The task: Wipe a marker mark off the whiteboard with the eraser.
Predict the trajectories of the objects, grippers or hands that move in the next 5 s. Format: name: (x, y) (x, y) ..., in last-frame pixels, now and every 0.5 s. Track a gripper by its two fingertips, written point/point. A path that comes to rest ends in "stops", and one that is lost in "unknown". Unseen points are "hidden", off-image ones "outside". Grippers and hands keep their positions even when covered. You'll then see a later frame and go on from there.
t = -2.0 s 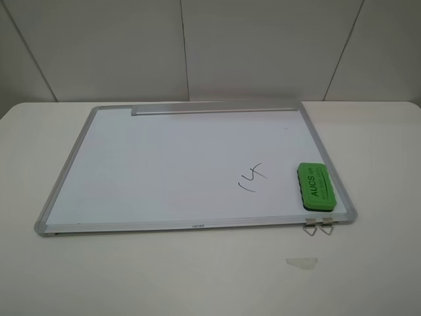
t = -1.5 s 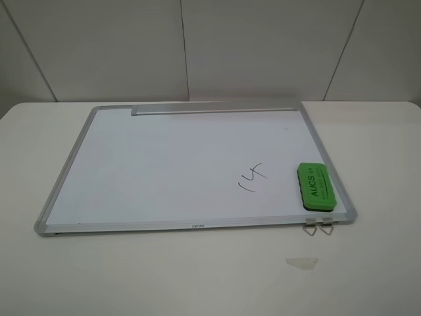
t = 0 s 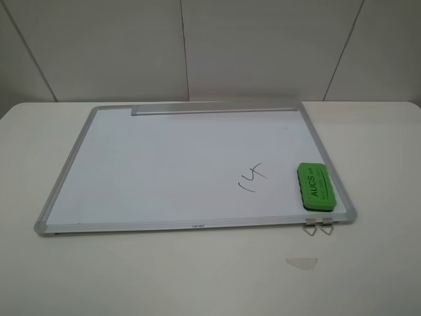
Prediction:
green whiteboard eraser: (316, 187) (316, 187) (316, 187) (316, 187) (317, 187) (317, 187) (316, 188) (317, 187) (270, 165) (254, 181) (245, 189)
black robot gripper: outside outside outside (293, 174)/(338, 171) (293, 180)/(336, 177) (292, 186)/(334, 184) (299, 188)/(330, 184) (299, 188)/(330, 184) (253, 168)/(282, 157) (238, 187)/(264, 172) (231, 196)/(254, 178)

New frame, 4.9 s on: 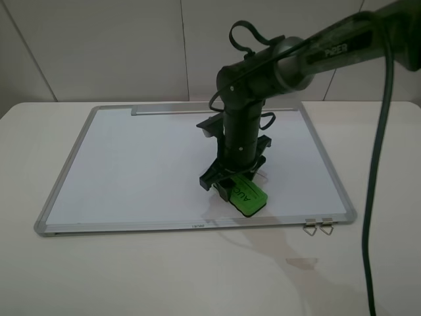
green whiteboard eraser: (241, 194) (259, 174) (269, 163) (245, 174) (237, 172) (284, 163) (313, 178) (315, 183) (315, 187) stops
black robot gripper: (226, 201)/(250, 182) (244, 180)/(269, 165) (255, 169)/(279, 155) (229, 181)/(255, 166) (220, 178)/(248, 163) (265, 166)/(297, 157) (293, 180)/(326, 175) (295, 183)/(329, 179) (304, 179)/(346, 175) (340, 177)/(394, 170) (374, 177)/(418, 171)

